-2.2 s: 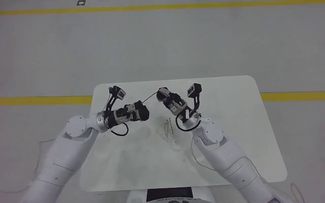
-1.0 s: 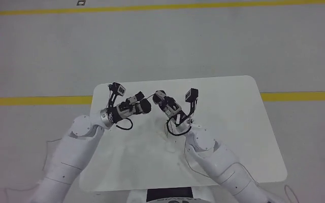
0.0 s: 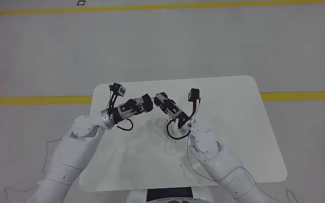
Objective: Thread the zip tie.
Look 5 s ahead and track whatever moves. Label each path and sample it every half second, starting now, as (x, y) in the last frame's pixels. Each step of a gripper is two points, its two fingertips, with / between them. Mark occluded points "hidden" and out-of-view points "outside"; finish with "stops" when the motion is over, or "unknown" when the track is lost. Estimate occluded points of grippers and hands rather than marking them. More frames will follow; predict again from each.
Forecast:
black zip tie: (147, 101) (146, 102) (146, 102) (146, 102) (146, 102) (145, 104) (142, 108) (135, 116) (139, 122) (140, 128) (140, 129)
robot's left gripper: (152, 103)/(149, 97) (153, 103)/(150, 98) (153, 102)/(151, 99) (153, 102)/(152, 100) (152, 101)/(152, 101) (151, 100)/(151, 100) (149, 106)/(149, 106) (141, 114)/(141, 114) (145, 119)/(145, 119) (146, 130)/(146, 130) (147, 129)/(147, 129)
robot's right gripper: (156, 94)/(156, 94) (158, 95)/(158, 95) (157, 96)/(157, 96) (156, 97)/(156, 97) (154, 97)/(155, 98) (155, 95)/(155, 97) (160, 95)/(159, 103) (160, 107)/(154, 117) (155, 116)/(151, 124) (161, 115)/(152, 128) (162, 119)/(151, 133)

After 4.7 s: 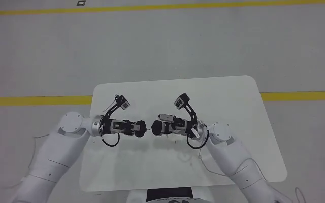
black zip tie: (140, 129) (140, 129) (140, 129) (140, 129) (141, 129) (141, 129) (141, 129) (141, 129) (143, 127) (145, 125) (144, 124)
robot's right gripper: (161, 115)/(152, 128) (162, 118)/(151, 133) (157, 121)/(152, 130) (150, 126)/(149, 128) (150, 128)/(149, 129) (150, 129)/(149, 130) (149, 130)/(149, 130) (149, 129)/(149, 129) (151, 127)/(151, 127) (153, 124)/(153, 124) (153, 123)/(153, 123)

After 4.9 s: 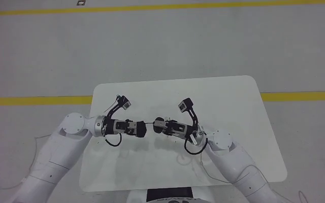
black zip tie: (145, 124) (142, 125) (142, 125) (142, 126) (141, 127) (141, 127) (140, 127) (140, 127) (140, 127) (139, 127) (137, 125)
robot's right gripper: (153, 123)/(153, 123) (150, 125)/(150, 125) (150, 124)/(150, 124) (149, 126)/(149, 126) (149, 127)/(149, 127) (149, 127)/(149, 128) (149, 127)/(149, 127) (148, 128)/(148, 128) (148, 128)/(148, 128) (154, 121)/(152, 129) (158, 120)/(154, 131)

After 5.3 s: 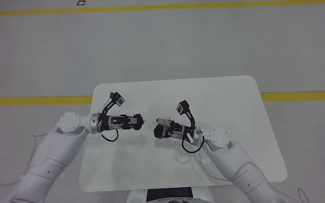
black zip tie: (135, 122) (130, 120) (127, 121) stops
robot's left gripper: (144, 122)/(144, 122) (136, 119)/(136, 119) stops
robot's right gripper: (158, 120)/(154, 131) (158, 120)/(154, 131) (158, 120)/(154, 131) (158, 120)/(154, 131) (158, 120)/(154, 131) (155, 119)/(166, 127) (150, 127)/(169, 130) (153, 124)/(175, 124) (151, 127)/(175, 123) (151, 132)/(176, 126) (152, 133)/(176, 126)

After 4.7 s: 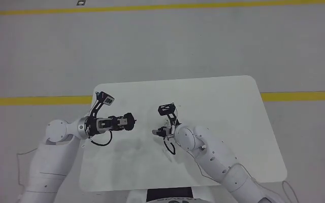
robot's right gripper: (151, 132)/(176, 126) (151, 132)/(176, 125) (157, 128)/(174, 123) (159, 127)/(174, 123) (160, 128)/(174, 124) (161, 128)/(173, 124) (164, 127)/(172, 125) (165, 127)/(172, 125) (166, 127)/(168, 127) stops

